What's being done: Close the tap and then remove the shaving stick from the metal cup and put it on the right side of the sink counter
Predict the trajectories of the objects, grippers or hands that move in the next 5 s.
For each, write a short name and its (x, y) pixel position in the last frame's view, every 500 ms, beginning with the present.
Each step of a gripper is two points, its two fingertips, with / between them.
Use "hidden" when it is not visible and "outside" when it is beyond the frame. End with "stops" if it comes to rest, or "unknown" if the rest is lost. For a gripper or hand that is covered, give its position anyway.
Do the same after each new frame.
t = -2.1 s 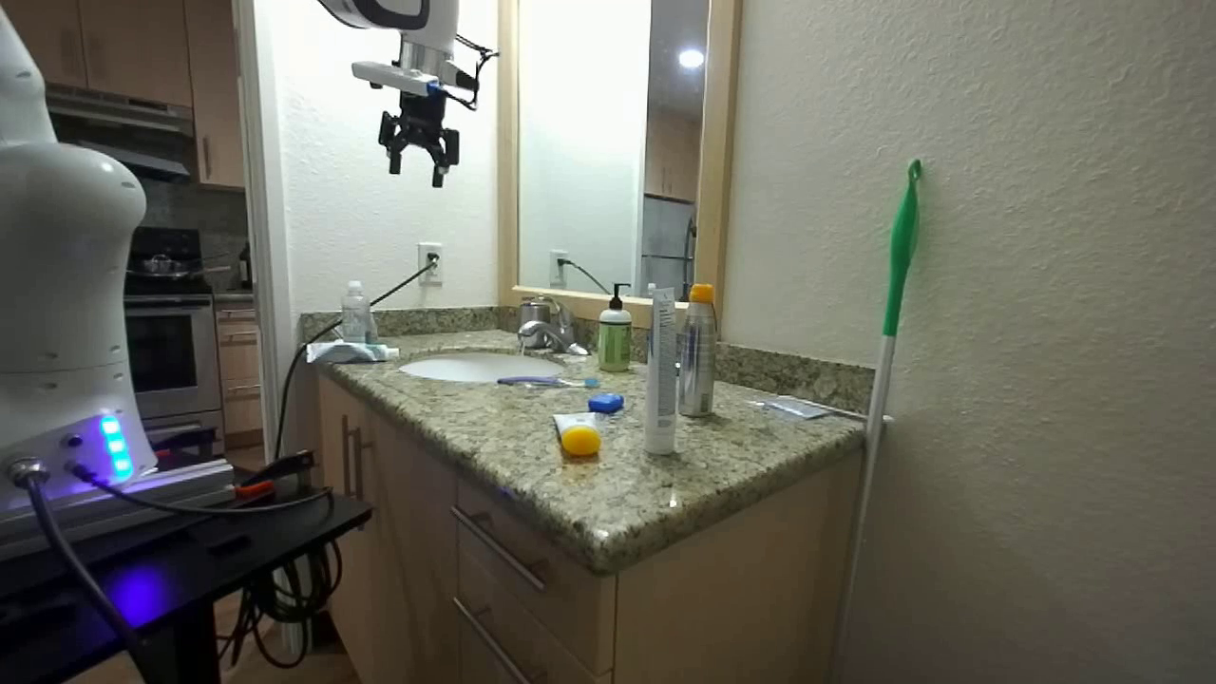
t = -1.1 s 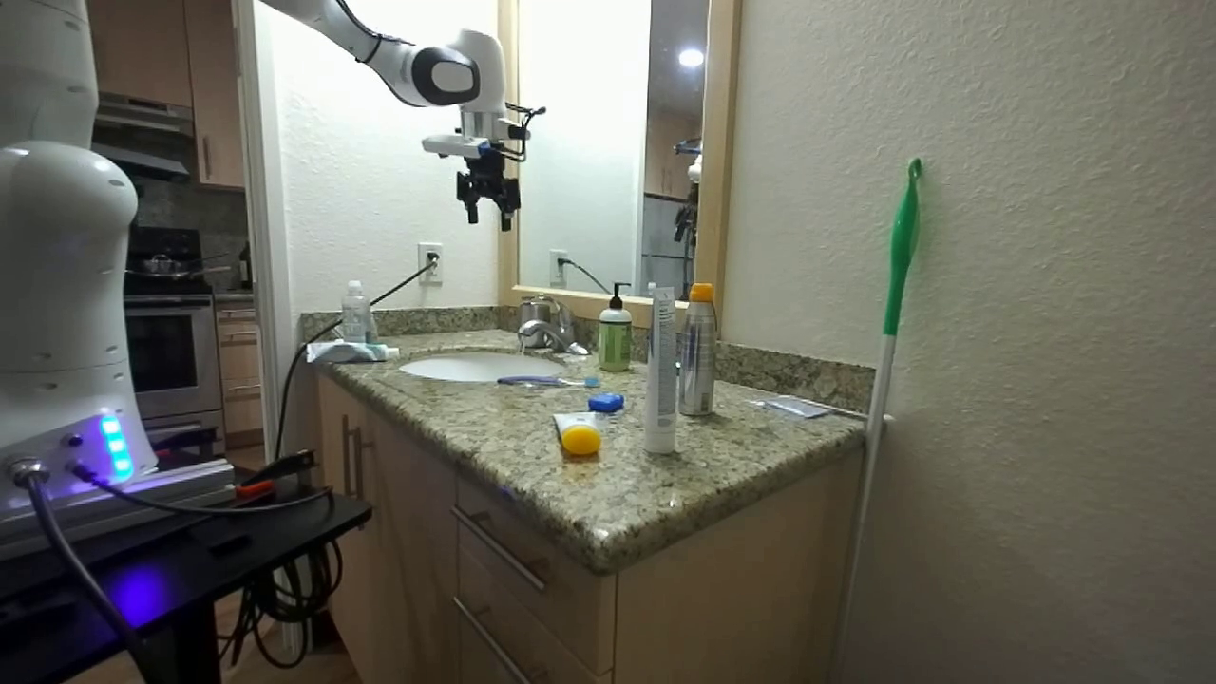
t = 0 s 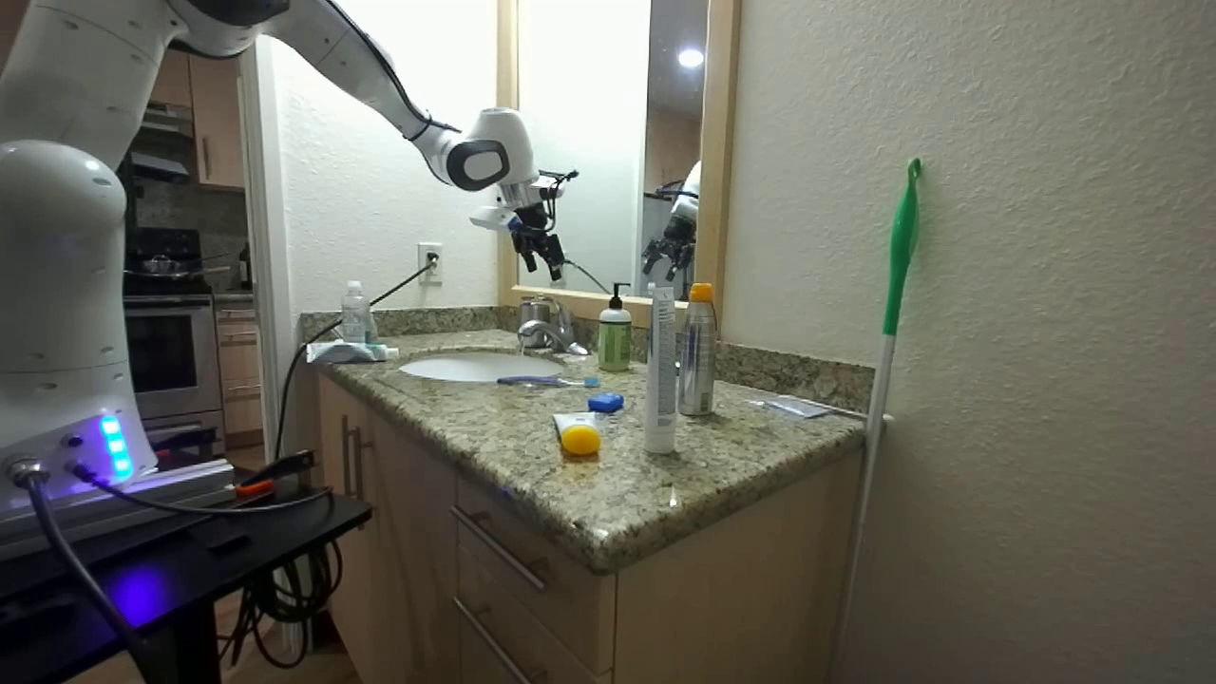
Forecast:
gripper: (556, 279)/(533, 273) (561, 285)/(538, 279) (557, 291)/(534, 286) (566, 294)/(542, 289) (566, 293)/(542, 288) (565, 299)/(542, 293) (560, 304)/(541, 295) (544, 327)/(531, 313) (544, 319)/(530, 305) (556, 300)/(539, 288) (568, 307)/(550, 296)

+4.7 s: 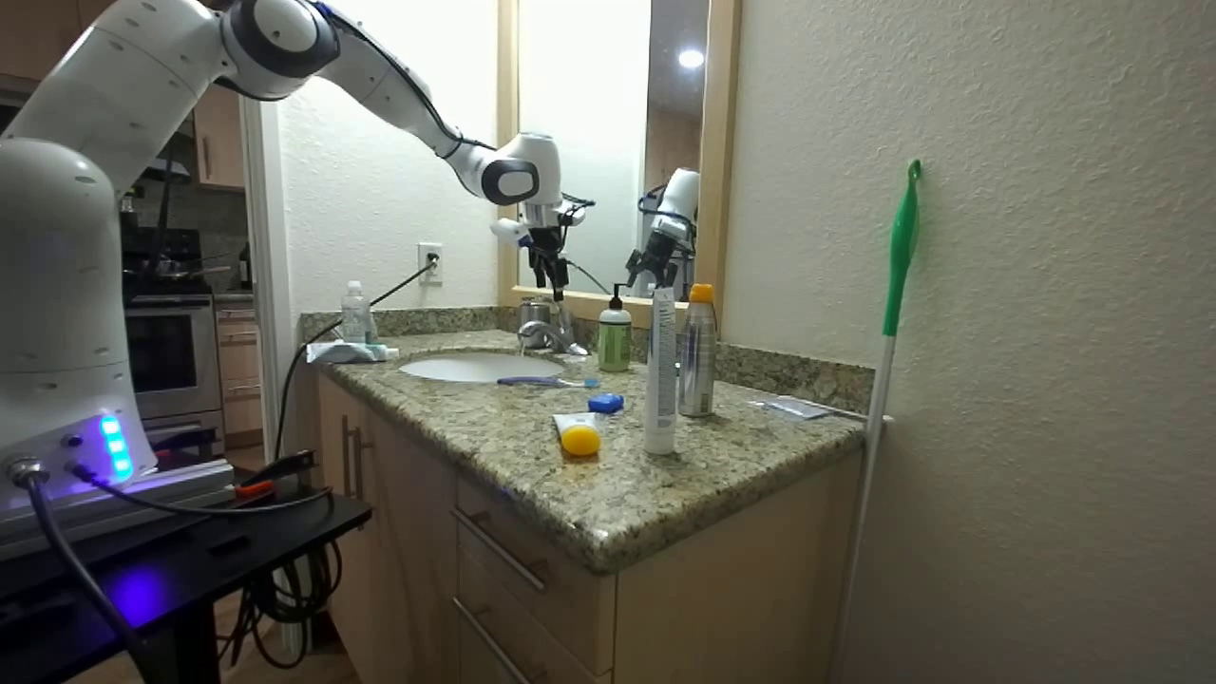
gripper: (559, 301)/(541, 289) (568, 308)/(550, 296) (565, 311)/(550, 299) (569, 323)/(554, 310) (572, 294)/(557, 282) (568, 298)/(553, 286) (557, 321)/(546, 307) (549, 328)/(542, 315) (539, 330)/(536, 317) (538, 330)/(535, 317) (537, 310)/(528, 300)

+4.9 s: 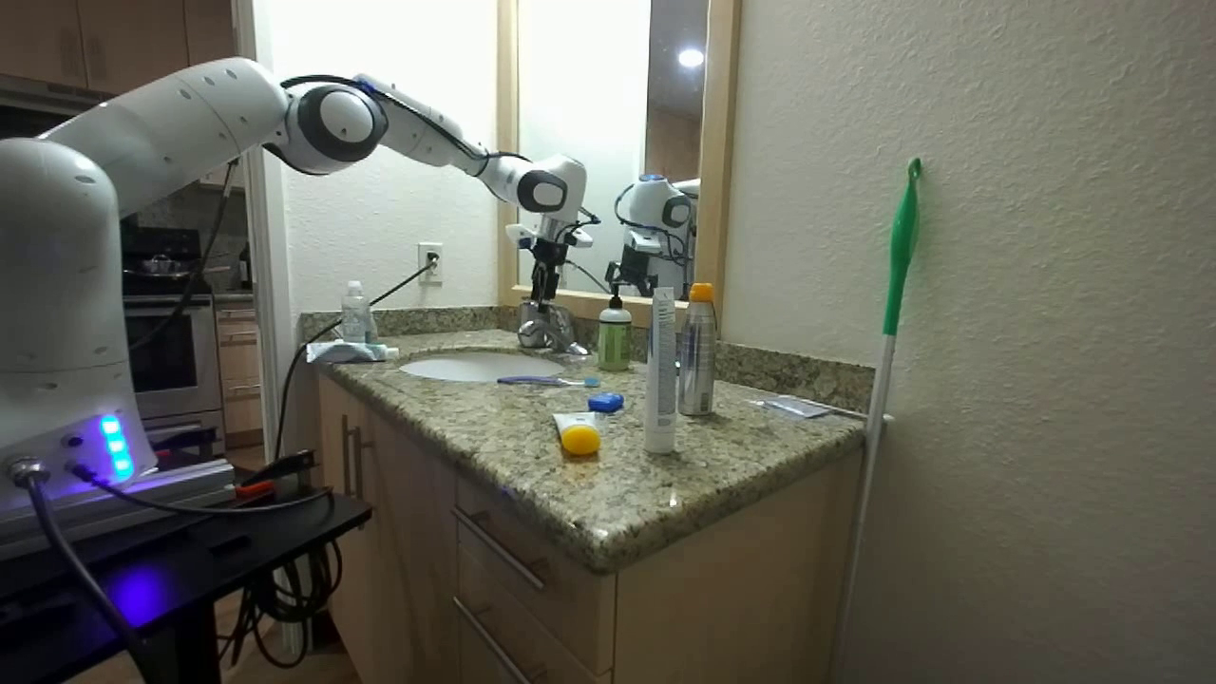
gripper: (542, 314)/(534, 303) (530, 304)/(518, 298) (526, 296)/(515, 287) (522, 292)/(513, 281) (532, 306)/(529, 294) (533, 316)/(532, 304) (529, 303)/(525, 291) (528, 302)/(524, 291) (520, 303)/(508, 294) (521, 302)/(505, 296) (530, 317)/(514, 310)

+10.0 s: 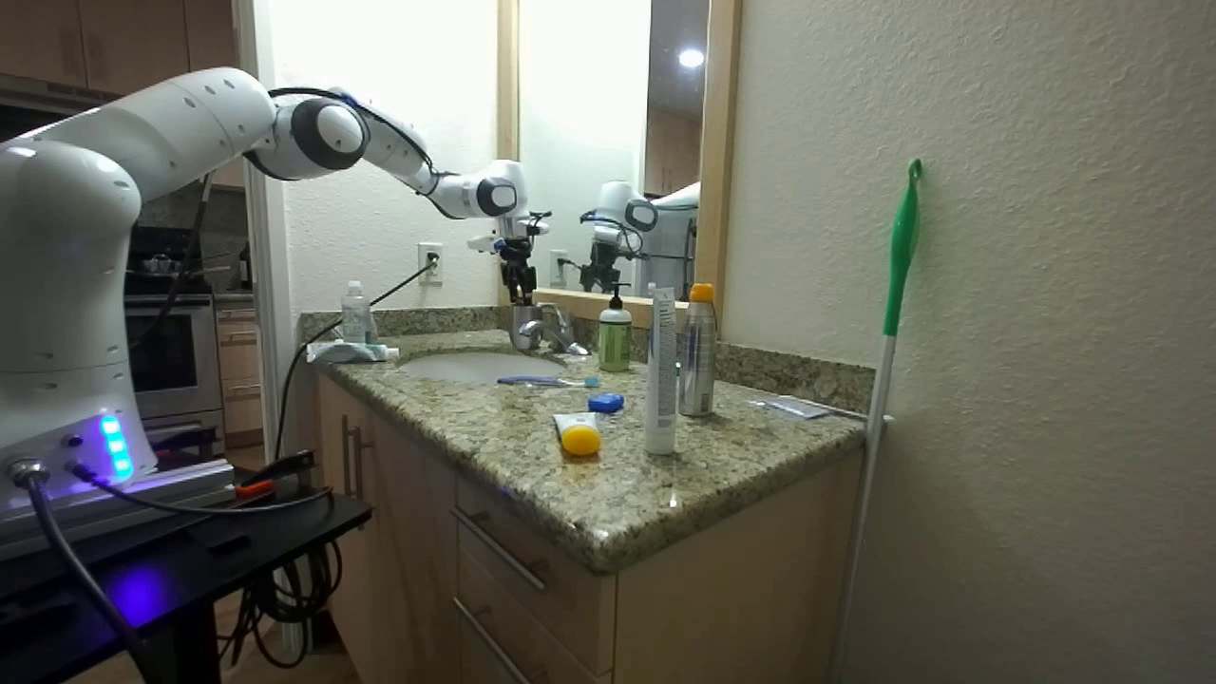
dark shaving razor: (524, 321) (525, 321) (528, 317) (528, 289) (535, 248) (555, 225) (562, 229) (562, 242) (564, 256) (571, 279) (568, 298)
metal cup: (524, 325) (524, 325) (524, 325) (524, 325) (501, 367) (508, 381) hidden hidden hidden hidden hidden
gripper: (527, 307)/(514, 303) (524, 306)/(519, 304) (526, 302)/(524, 301) (528, 279)/(526, 278) (531, 231)/(529, 229) (556, 206)/(554, 203) (567, 213)/(566, 210) (553, 261)/(554, 257) (568, 235)/(570, 229) (577, 274)/(580, 268) (572, 293)/(576, 288)

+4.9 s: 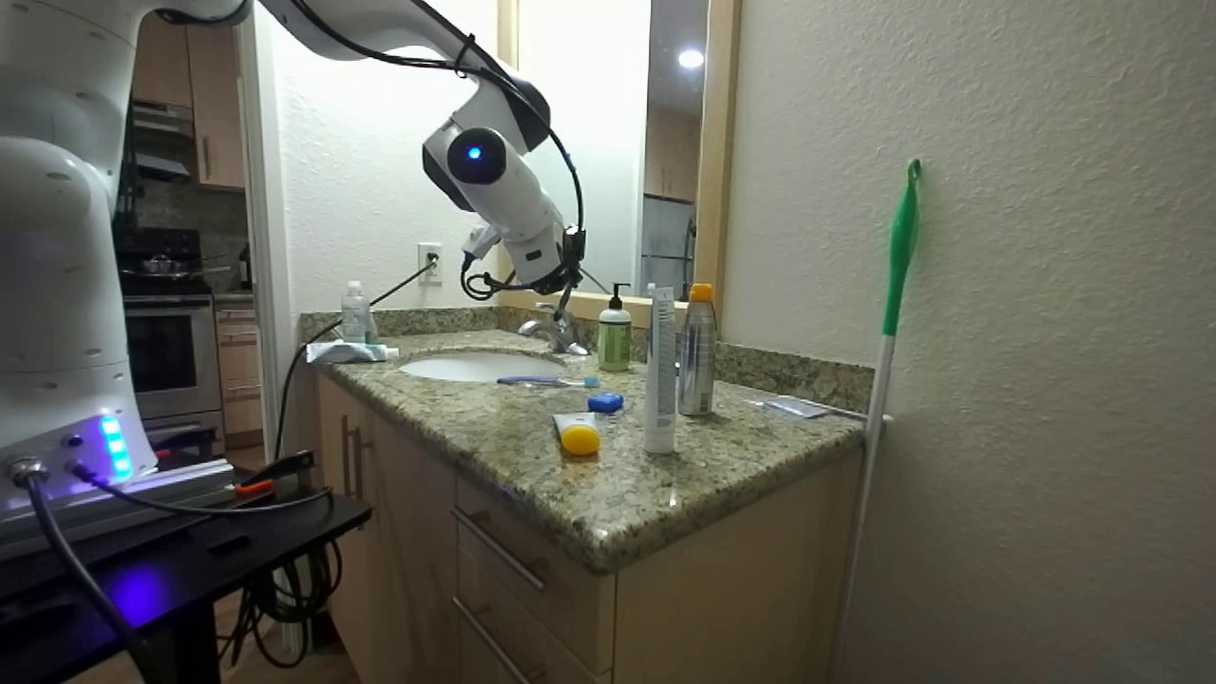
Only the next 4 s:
dark shaving razor: (566, 293) (583, 318) (601, 296) (602, 311) (602, 327) (624, 357) (631, 368) (634, 375) (636, 382)
gripper: (571, 289)/(575, 284) (586, 317)/(590, 312) (612, 283)/(617, 280) (613, 306)/(619, 303) (609, 322)/(615, 320) (641, 346)/(647, 344) (648, 354)/(654, 353) (650, 363)/(664, 361) (654, 347)/(693, 337)

